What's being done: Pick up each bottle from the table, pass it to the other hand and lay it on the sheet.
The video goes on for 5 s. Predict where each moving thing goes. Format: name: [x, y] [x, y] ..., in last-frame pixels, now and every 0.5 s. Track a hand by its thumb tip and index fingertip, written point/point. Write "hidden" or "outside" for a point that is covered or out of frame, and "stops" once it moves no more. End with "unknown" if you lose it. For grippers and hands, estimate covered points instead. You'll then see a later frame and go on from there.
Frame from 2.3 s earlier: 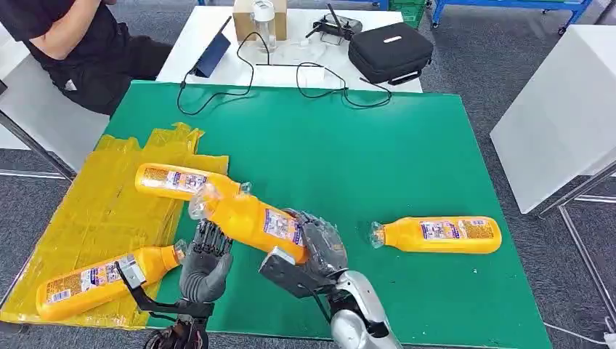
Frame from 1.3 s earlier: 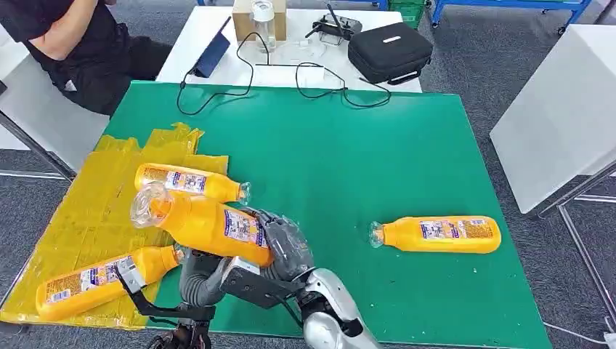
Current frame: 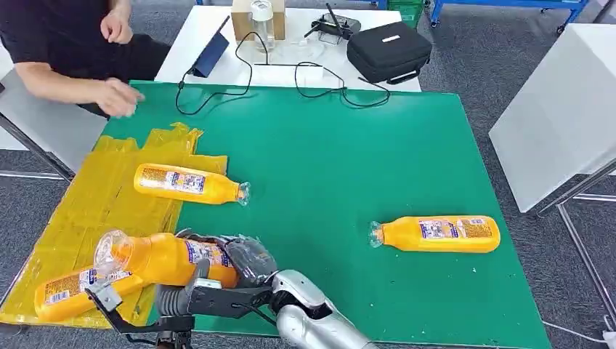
orange detergent bottle: [171, 259] [163, 247] [154, 239] [165, 239] [158, 240] [144, 225] [117, 176] [91, 127] [92, 88] [104, 79] [104, 79]
orange detergent bottle: [190, 184] [134, 96] [119, 59] [139, 51] [152, 54] stops
orange detergent bottle: [107, 281] [107, 281] [95, 242] [121, 135] [140, 92] [133, 77] stops
left robot hand: [204, 262]/[191, 229] [200, 249]/[173, 217] [172, 263]/[155, 211] [180, 260]/[176, 209] [177, 255]/[177, 211] [156, 263]/[161, 220] [116, 269]/[122, 224] [77, 276]/[83, 228] [73, 270]/[82, 224] [80, 263]/[88, 219] [83, 260]/[91, 218]
right robot hand: [209, 275]/[197, 236] [250, 283]/[247, 225] [300, 277]/[314, 211] [333, 271]/[342, 205] [336, 263]/[342, 197] [345, 258]/[351, 192] [386, 269]/[395, 201] [428, 280]/[439, 210] [455, 288]/[469, 225] [452, 266]/[468, 212] [448, 245]/[461, 196]
person's right hand: [133, 96]/[144, 97] [81, 71]/[117, 100] [82, 191]/[89, 214] [95, 122]/[110, 147] [127, 94]/[141, 113] [130, 99]/[146, 110] [113, 109]/[134, 120] [95, 119]/[121, 130] [98, 109]/[118, 116] [98, 112]/[104, 122] outside
person's left hand: [105, 35]/[112, 40] [106, 64]/[124, 82] [102, 59]/[128, 69] [125, 65]/[153, 67] [141, 72]/[170, 70] [141, 69]/[171, 68] outside outside outside outside outside

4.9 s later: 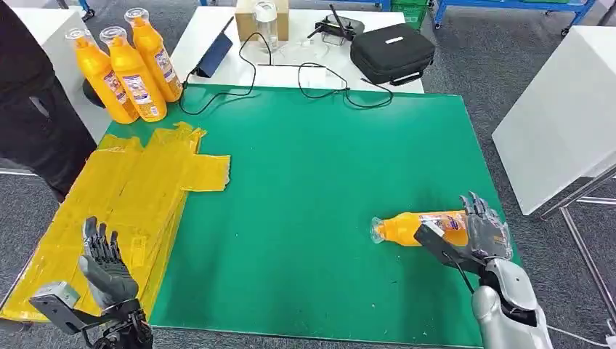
orange detergent bottle: [438, 228] [437, 227] [436, 226] [478, 244] [516, 261] [535, 276] [439, 206] [330, 154] [238, 186] [198, 215] [196, 222]
left robot hand: [83, 260]/[90, 218] [84, 260]/[91, 218] [85, 260]/[92, 219] [91, 250]/[101, 210] [97, 241]/[109, 203] [103, 238]/[116, 201] [153, 236]/[159, 202] [208, 233]/[202, 200] [234, 235]/[219, 194] [220, 246]/[203, 188] [222, 244]/[204, 192]
right robot hand: [449, 245]/[462, 197] [446, 243]/[457, 196] [443, 241]/[451, 195] [484, 262]/[484, 221] [522, 282]/[514, 244] [540, 297]/[535, 256] [441, 235]/[452, 190] [330, 191]/[354, 145] [249, 227]/[265, 181] [214, 250]/[226, 208] [215, 253]/[220, 210]

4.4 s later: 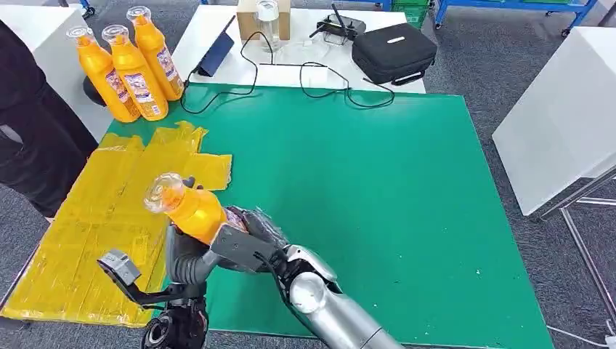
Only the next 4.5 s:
orange detergent bottle: [198, 214] [197, 221] [195, 228] [197, 234] [193, 235] [157, 217] [158, 208] [184, 207] [187, 199] [158, 182]
left robot hand: [219, 247]/[203, 187] [222, 245]/[204, 191] [224, 242]/[205, 196] [220, 242]/[203, 203] [211, 242]/[194, 205] [185, 236]/[162, 185] [180, 233]/[162, 181] [188, 231]/[183, 187] [180, 221]/[179, 188] [148, 201]/[134, 181]
right robot hand: [214, 250]/[227, 207] [215, 253]/[221, 209] [215, 256]/[215, 212] [222, 264]/[226, 214] [236, 266]/[245, 210] [272, 244]/[283, 186] [287, 229]/[296, 170] [287, 218]/[293, 159] [298, 220]/[300, 155] [326, 241]/[323, 162]
person's right hand: outside outside outside outside outside outside outside outside [80, 186]/[82, 207] [118, 158]/[110, 198]

